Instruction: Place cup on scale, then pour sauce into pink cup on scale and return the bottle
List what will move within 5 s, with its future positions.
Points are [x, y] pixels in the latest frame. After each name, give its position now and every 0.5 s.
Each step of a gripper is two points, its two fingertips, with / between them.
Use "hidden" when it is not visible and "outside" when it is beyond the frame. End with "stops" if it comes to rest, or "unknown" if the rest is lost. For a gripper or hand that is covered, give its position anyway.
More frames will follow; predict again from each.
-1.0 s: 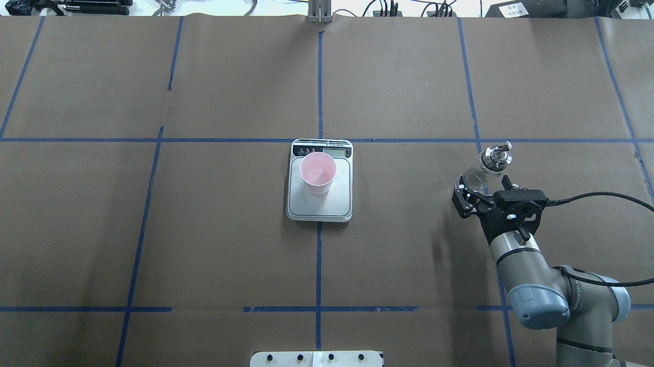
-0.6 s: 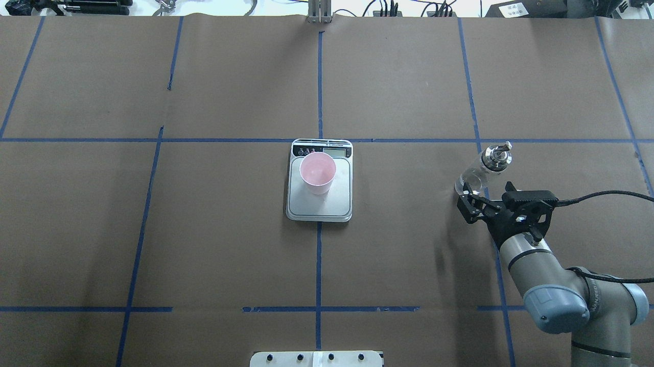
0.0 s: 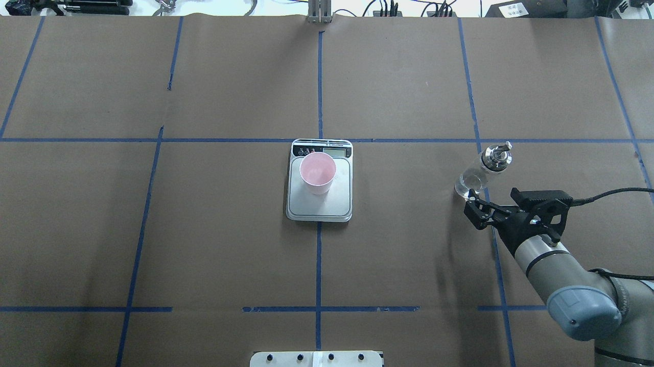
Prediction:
robot's right gripper: [471, 192]/[510, 190] [482, 194]/[522, 192] [501, 181]/[543, 180] [547, 150]/[590, 146] [607, 121]/[647, 115] outside outside outside stops

